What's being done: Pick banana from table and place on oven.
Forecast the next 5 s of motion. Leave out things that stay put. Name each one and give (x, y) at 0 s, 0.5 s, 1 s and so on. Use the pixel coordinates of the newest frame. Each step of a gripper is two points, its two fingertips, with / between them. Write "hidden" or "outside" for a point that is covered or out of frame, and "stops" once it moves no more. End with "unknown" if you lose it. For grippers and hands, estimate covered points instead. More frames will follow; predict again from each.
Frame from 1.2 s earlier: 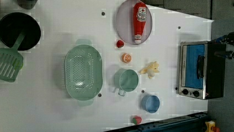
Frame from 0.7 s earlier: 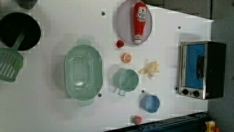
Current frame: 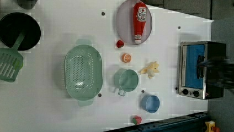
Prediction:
peeled toy banana: (151, 70) (151, 70) (151, 70) (151, 70) (151, 69) (155, 68) (182, 62) (218, 60) (230, 59) (226, 66) (224, 68)
black robot gripper: (197, 65)/(208, 83) (168, 68)/(179, 81) (156, 66)/(165, 78) (148, 66)/(156, 76) (146, 70)/(151, 76) (147, 71)/(150, 74) (174, 67)/(177, 71) (211, 65)/(214, 69) (227, 63)/(230, 67) (222, 70)/(225, 74) (225, 66)/(228, 75)

